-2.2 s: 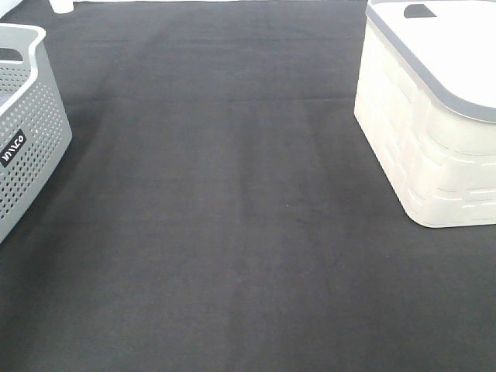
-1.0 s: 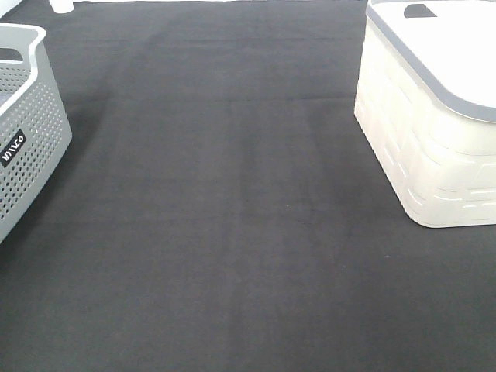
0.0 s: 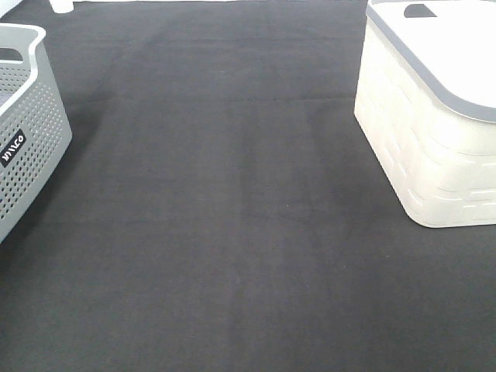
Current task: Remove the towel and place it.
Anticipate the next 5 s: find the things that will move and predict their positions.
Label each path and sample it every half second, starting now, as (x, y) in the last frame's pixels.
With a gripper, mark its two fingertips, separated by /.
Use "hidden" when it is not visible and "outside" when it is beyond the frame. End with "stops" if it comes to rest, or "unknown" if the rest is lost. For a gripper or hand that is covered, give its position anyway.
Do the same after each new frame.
purple-grey towel: (4, 102) (4, 102) (4, 102) (4, 102) (2, 102) hidden (2, 66) (68, 48) (120, 51) (169, 63) (235, 71)
right gripper: outside outside outside outside outside outside outside outside (399, 120)/(430, 95) (379, 103)/(407, 81) (345, 74)/(369, 57)

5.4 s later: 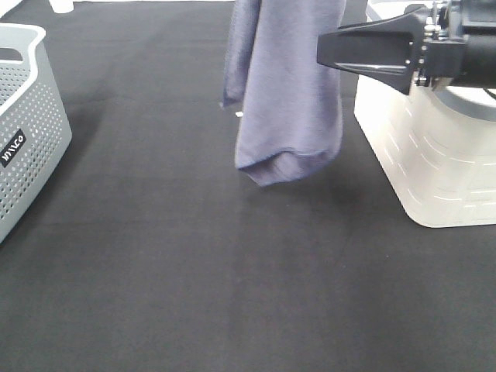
purple-grey towel: (288, 77) (295, 80) (294, 83) (248, 93) (259, 89) (282, 82) (291, 84) (296, 86) (287, 88) (280, 91) (281, 94)
right gripper: (318, 50)/(339, 39) (316, 32)/(333, 23) (294, 28)/(316, 15) (261, 48)/(284, 23) (261, 35)/(279, 15) (266, 9)/(279, 0) (260, 5)/(273, 0) (253, 17)/(264, 14) (241, 87)/(246, 83) (238, 145)/(238, 139) (246, 161)/(245, 154)

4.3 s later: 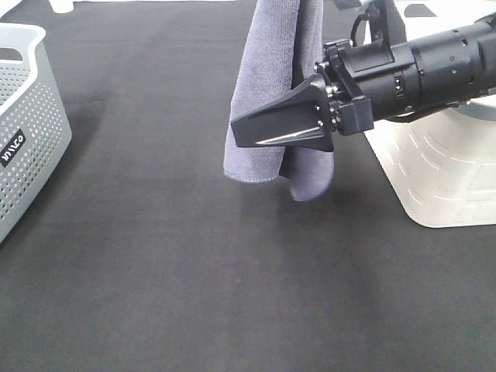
purple-grey towel: (281, 89) (279, 94) (285, 93) (287, 100) (289, 108) (285, 106) (262, 91) (232, 85) (216, 77) (212, 57) (212, 44)
right gripper: (233, 135)/(235, 129) (246, 164)/(244, 157) (246, 156)/(246, 148) (285, 146)/(284, 139) (324, 137)/(322, 131) (355, 106)/(352, 100) (359, 57)/(356, 51) (338, 54)/(334, 49) (316, 57)/(312, 53) outside outside

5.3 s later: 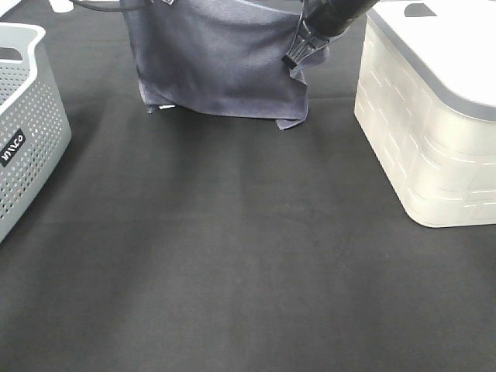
purple-grey towel: (225, 59) (221, 46) (220, 56) (221, 75) (221, 95) (225, 119) (224, 149) (222, 174) (220, 193) (218, 212) (218, 218)
left gripper: (143, 11)/(147, 12) outside outside outside (127, 78)/(133, 80) (121, 122)/(127, 123) (105, 173)/(111, 175) (90, 212)/(96, 214) (80, 236)/(86, 237) (69, 259)/(76, 260) (66, 266)/(81, 272)
right gripper: (293, 71)/(290, 68) (283, 30)/(280, 27) (287, 37)/(286, 35) (302, 67)/(303, 66) (317, 98)/(321, 97) (314, 133)/(320, 133) (320, 184)/(326, 184) (322, 220)/(335, 219) (319, 233)/(346, 231) (315, 245)/(357, 242) (305, 248)/(353, 247)

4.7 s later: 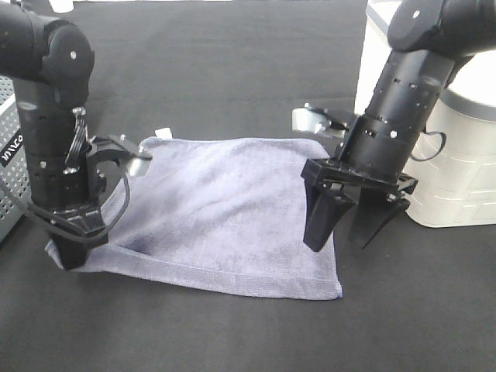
left gripper: (66, 267)/(73, 268) (66, 265)/(85, 274) (66, 263)/(97, 279) (65, 259)/(107, 280) (54, 239)/(102, 259) (46, 226)/(94, 245) stops
right gripper: (314, 250)/(360, 246) (301, 246)/(349, 248) (287, 243)/(338, 251) (273, 246)/(326, 253) (269, 277)/(325, 269) (276, 323)/(332, 308) (265, 334)/(321, 314) (260, 325)/(313, 304) (263, 329)/(313, 306) (266, 333)/(314, 310) (269, 336)/(314, 313)

